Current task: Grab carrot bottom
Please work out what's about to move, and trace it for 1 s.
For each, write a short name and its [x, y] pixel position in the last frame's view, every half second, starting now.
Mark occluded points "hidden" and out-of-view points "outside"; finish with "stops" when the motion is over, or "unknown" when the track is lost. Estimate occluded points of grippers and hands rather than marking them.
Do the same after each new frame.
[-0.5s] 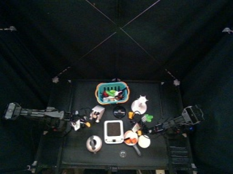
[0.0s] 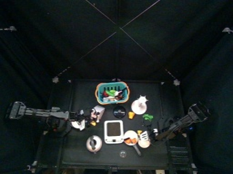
white slotted spatula: [148, 134] [144, 131] [143, 131]

